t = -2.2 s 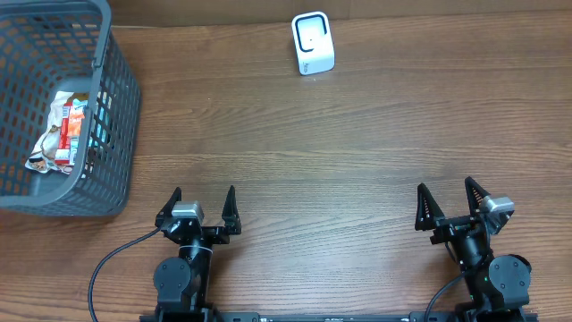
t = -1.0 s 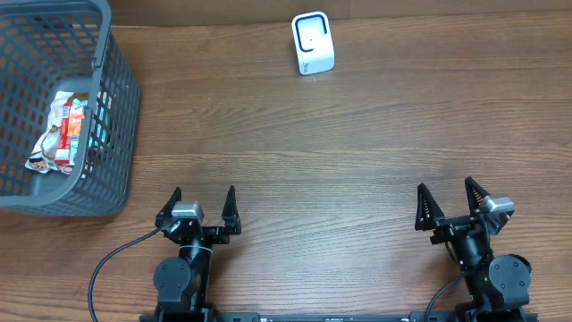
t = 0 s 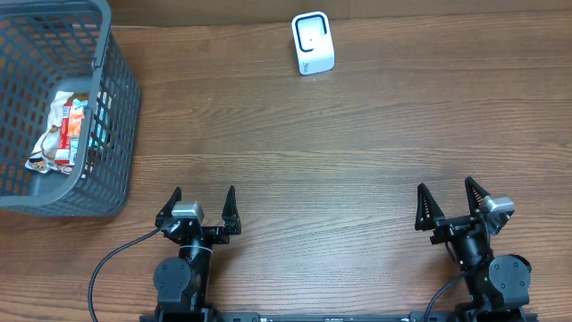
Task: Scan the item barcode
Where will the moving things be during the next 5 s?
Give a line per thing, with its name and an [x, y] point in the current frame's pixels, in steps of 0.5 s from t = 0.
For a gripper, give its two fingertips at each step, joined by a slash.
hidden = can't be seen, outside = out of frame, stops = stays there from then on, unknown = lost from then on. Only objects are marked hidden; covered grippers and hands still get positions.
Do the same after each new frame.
teal wipes packet: [88, 130] [88, 130] [88, 130] [88, 130] [88, 130] [88, 130] [88, 130] [87, 128] [85, 125] [82, 121] [73, 109]
robot's left gripper: [182, 189]/[228, 189] [181, 189]/[227, 189] [163, 195]/[217, 197] [134, 120]/[200, 127] [65, 57]/[137, 63] outside/[56, 93] [34, 123]/[80, 112] [70, 138]/[107, 129] [79, 135]/[113, 126] [76, 133]/[112, 124] [86, 134]/[110, 128]

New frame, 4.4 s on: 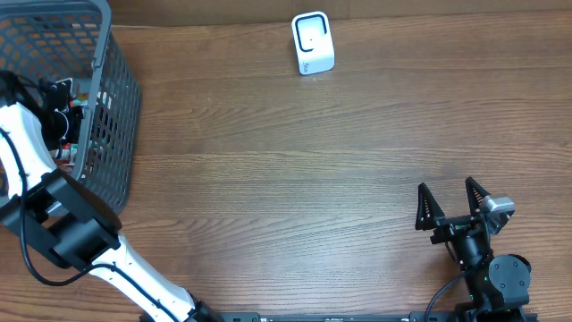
teal wipes packet: [84, 123] [74, 111] [65, 99] [55, 87] [112, 68] [197, 81] [325, 143] [348, 180] stops
small orange tissue pack: hidden hidden hidden [48, 80] [102, 60] [134, 48] hidden hidden hidden hidden hidden
robot's left gripper: [78, 134]/[114, 125] [82, 136]/[114, 128] [89, 135]/[106, 130] [46, 101]/[67, 93] [39, 60]/[67, 51] [196, 82]/[221, 83] [309, 145]/[330, 151] [328, 178]/[348, 186] [321, 176]/[360, 191] [320, 159]/[362, 176] [320, 170]/[355, 185]

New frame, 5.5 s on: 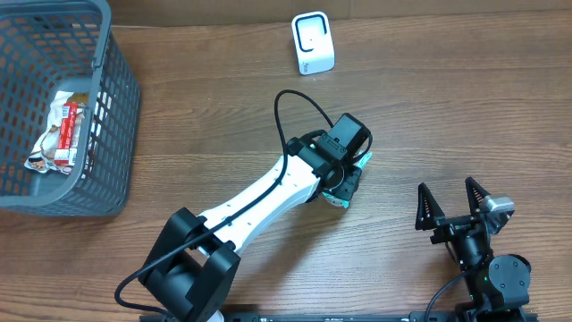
teal wipes packet: [348, 180] [364, 179] [368, 183] stops
robot's left gripper: [333, 180]/[350, 187] [348, 181]/[367, 184] [345, 183]/[388, 189] [340, 165]/[380, 175] [336, 169]/[370, 177] [340, 170]/[368, 177] [349, 175]/[369, 180] [351, 179]/[367, 184] [355, 180]/[365, 183] [363, 182]/[363, 182] [355, 171]/[355, 171]

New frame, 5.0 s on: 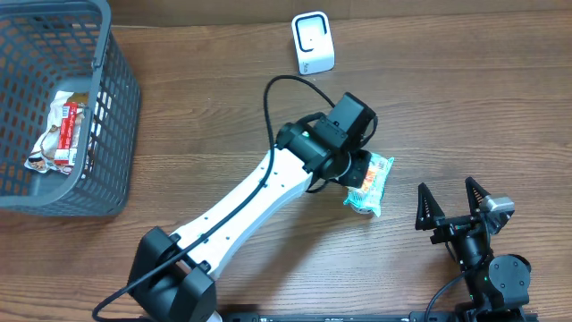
small orange tissue pack: [362, 177] [331, 182] [331, 182] [331, 182] [331, 182] [327, 182] [321, 181] [313, 179] [302, 176] [296, 174] [290, 173]
robot's left gripper: [355, 171]/[355, 171] [310, 162]/[310, 162] [316, 164]/[316, 164] [324, 177]/[324, 177] [324, 181]/[324, 181] [320, 180]/[320, 180] [310, 180]/[314, 180] [302, 179]/[302, 179] [293, 177]/[293, 177] [289, 175]/[289, 175] [278, 177]/[278, 177]

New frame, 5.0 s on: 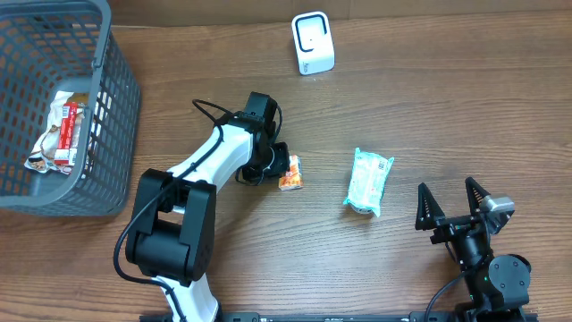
small orange tissue pack: [290, 173] [282, 174] [274, 176] hidden hidden hidden [285, 169] [306, 156] [316, 158] [321, 167] [324, 168]
robot's left gripper: [278, 177]/[278, 177] [257, 171]/[262, 171] [269, 163]/[292, 163] [280, 178]/[293, 179] [277, 177]/[288, 178] [277, 180]/[277, 180] [286, 172]/[286, 172] [314, 152]/[314, 152] [312, 164]/[312, 164] [309, 163]/[312, 163] [308, 167]/[313, 166]

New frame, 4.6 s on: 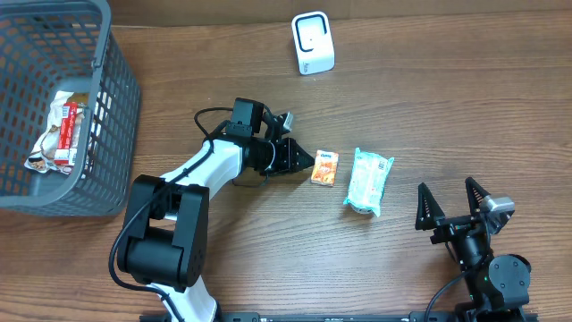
robot's left gripper: [308, 164]/[312, 163] [312, 164]/[319, 164] [327, 158]/[336, 161] [324, 159]/[333, 161] [326, 160]/[335, 163] [327, 160]/[337, 163] [331, 162]/[340, 165] [328, 166]/[340, 169] [320, 170]/[328, 173] [311, 170]/[320, 173] [312, 172]/[313, 172]

